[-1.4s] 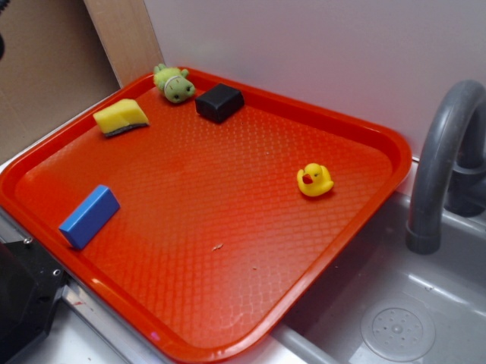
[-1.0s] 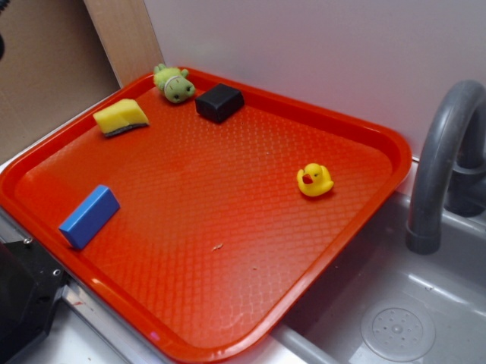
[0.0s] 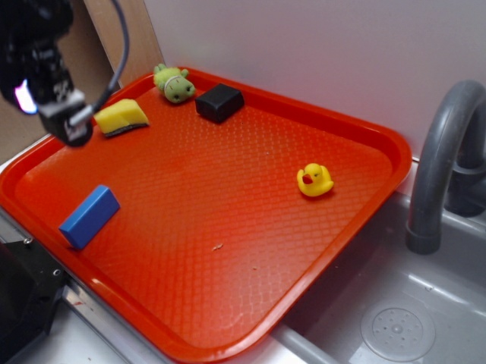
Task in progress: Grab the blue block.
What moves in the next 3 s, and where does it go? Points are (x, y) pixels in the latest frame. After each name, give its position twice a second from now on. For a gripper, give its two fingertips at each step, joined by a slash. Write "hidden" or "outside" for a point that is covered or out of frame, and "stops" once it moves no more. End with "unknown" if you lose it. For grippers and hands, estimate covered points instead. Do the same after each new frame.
blue block: (90, 217) (90, 217) (91, 218) (93, 220) (94, 199) (96, 140) (100, 94)
robot's right gripper: (39, 100)/(73, 124) (55, 166)/(84, 191) (74, 180)/(103, 204) (79, 212)/(108, 241) (81, 221)/(99, 238) (88, 140)/(105, 152) (87, 72)/(106, 80)

